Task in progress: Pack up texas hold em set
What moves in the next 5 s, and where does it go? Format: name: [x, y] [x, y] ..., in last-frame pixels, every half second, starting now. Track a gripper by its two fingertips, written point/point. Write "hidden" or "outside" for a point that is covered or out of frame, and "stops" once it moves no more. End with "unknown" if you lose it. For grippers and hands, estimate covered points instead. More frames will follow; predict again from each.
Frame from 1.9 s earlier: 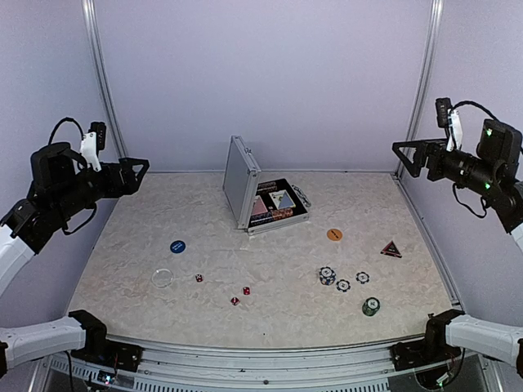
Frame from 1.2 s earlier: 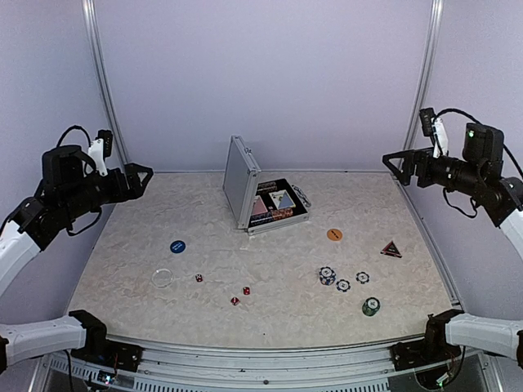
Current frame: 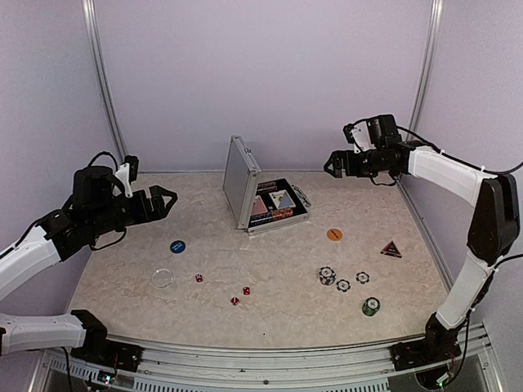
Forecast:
aluminum poker case: [260, 194] [260, 194] [260, 194] [260, 194] [260, 194] [260, 194] [260, 195] [261, 199] [261, 204] stops
left gripper: [177, 198]/[176, 194] [179, 198]/[177, 195] [179, 199]/[177, 196] [180, 202]/[178, 198] [181, 203]/[179, 199] [182, 203]/[180, 200] [183, 204]/[182, 201] [184, 207]/[182, 203] [187, 215]/[186, 211] [194, 229]/[192, 226] [209, 248]/[207, 244]
right gripper: [324, 169]/[325, 166] [295, 188]/[295, 184] [301, 198]/[300, 194] [300, 201]/[299, 197] [298, 203]/[296, 198] [296, 208]/[294, 202] [295, 213]/[293, 207] [295, 220]/[293, 213] [292, 227]/[289, 220] [293, 229]/[290, 221] [307, 217]/[303, 209]

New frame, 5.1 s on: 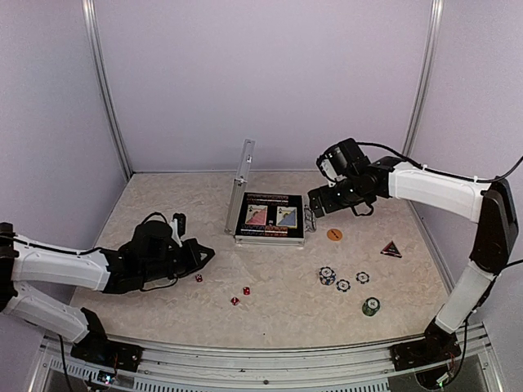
aluminum poker case: [261, 206] [261, 206] [261, 206] [261, 206] [261, 206] [261, 206] [261, 204] [262, 199] [263, 193] [264, 190] [265, 187]
left gripper: [215, 254]/[212, 250] [245, 257]/[243, 254] [245, 257]/[243, 253] [240, 252]/[239, 248] [241, 248]/[239, 243] [239, 244]/[237, 239] [241, 240]/[239, 236] [239, 234]/[236, 230] [236, 222]/[234, 218] [235, 217]/[233, 213] [234, 212]/[233, 208]
right gripper: [313, 212]/[309, 203] [322, 205]/[319, 198] [323, 203]/[319, 197] [323, 203]/[320, 197] [324, 203]/[320, 196] [326, 201]/[323, 194] [328, 202]/[324, 195] [329, 206]/[326, 199] [331, 207]/[328, 200] [333, 200]/[330, 194] [336, 193]/[332, 187]

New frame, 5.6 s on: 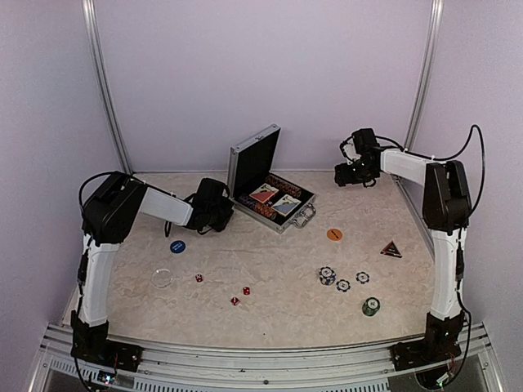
aluminum poker case: [266, 184] [266, 184] [266, 184] [266, 184] [262, 185] [258, 187] [253, 189] [246, 193] [240, 194] stops
left gripper: [234, 207]/[232, 203] [230, 210]/[228, 207] [227, 214]/[225, 211] [223, 218]/[221, 215] [221, 222]/[218, 218] [218, 225]/[216, 221] [213, 224]/[211, 219] [204, 214]/[203, 207] [203, 214]/[203, 206] [202, 211]/[203, 203] [206, 209]/[206, 201]
right gripper: [338, 185]/[335, 179] [331, 190]/[327, 184] [324, 195]/[320, 189] [317, 200]/[312, 193] [313, 206]/[308, 200] [310, 213]/[304, 206] [303, 221]/[297, 215] [292, 233]/[285, 228] [283, 242]/[275, 237] [284, 246]/[275, 241] [302, 239]/[294, 231]

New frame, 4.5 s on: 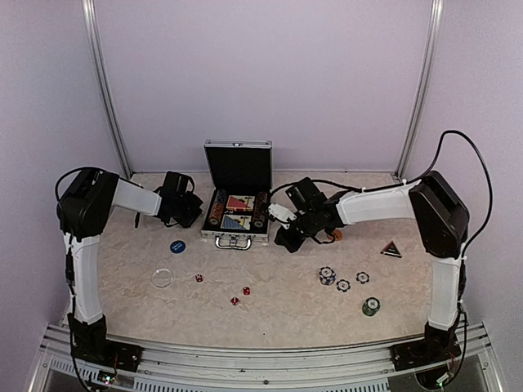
aluminum poker case: [237, 194] [237, 194] [242, 193] [252, 193] [266, 193] [272, 194] [276, 194] [276, 194] [276, 194] [275, 195] [268, 200]
left gripper: [202, 211]/[203, 203] [207, 209]/[206, 201] [213, 207]/[211, 199] [222, 207]/[221, 199] [235, 210]/[233, 204] [240, 212]/[237, 206] [243, 213]/[240, 207] [244, 213]/[240, 208] [244, 215]/[240, 210] [242, 217]/[239, 211] [234, 221]/[232, 215]
right gripper: [284, 247]/[275, 241] [303, 238]/[296, 231] [314, 235]/[307, 227] [321, 233]/[315, 226] [323, 225]/[318, 219] [320, 217]/[316, 212] [317, 210]/[313, 206] [315, 213]/[311, 209] [313, 218]/[310, 212] [312, 222]/[309, 216] [306, 232]/[302, 225]

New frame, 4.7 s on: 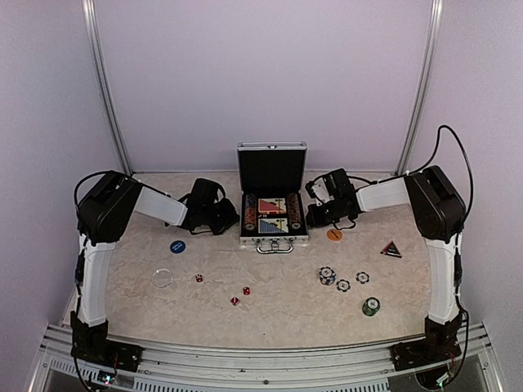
aluminum poker case: [273, 197] [264, 202] [262, 207] [269, 211] [273, 213] stops
left gripper: [239, 218]/[236, 212] [230, 224]/[228, 217] [227, 228]/[225, 222] [234, 232]/[233, 225] [238, 234]/[236, 228] [237, 239]/[235, 233] [239, 229]/[235, 224] [233, 199]/[230, 196] [224, 187]/[223, 183] [214, 216]/[212, 212] [206, 253]/[204, 248]
right gripper: [311, 226]/[306, 219] [302, 237]/[298, 230] [300, 246]/[296, 239] [308, 251]/[304, 243] [311, 252]/[308, 244] [311, 252]/[308, 244] [314, 245]/[309, 237] [316, 222]/[311, 214] [335, 227]/[332, 221] [348, 226]/[347, 221] [328, 239]/[326, 233]

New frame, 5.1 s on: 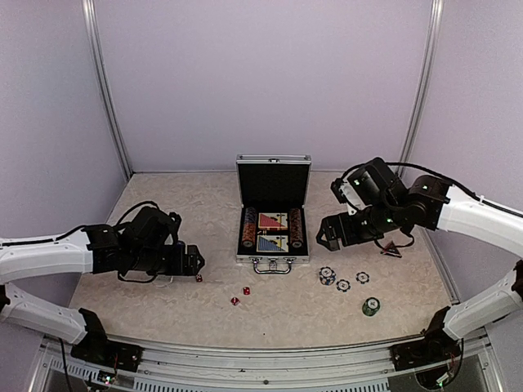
left gripper: [204, 264]/[203, 258] [203, 288]/[203, 276] [201, 282]/[202, 275] [201, 280]/[202, 274] [216, 250]/[217, 244] [251, 220]/[252, 214] [273, 220]/[274, 213] [272, 230]/[273, 224] [271, 235]/[271, 229] stops
right gripper: [320, 244]/[316, 238] [310, 248]/[306, 240] [310, 247]/[306, 239] [311, 248]/[307, 240] [312, 246]/[308, 239] [319, 248]/[315, 239] [323, 246]/[319, 238] stops

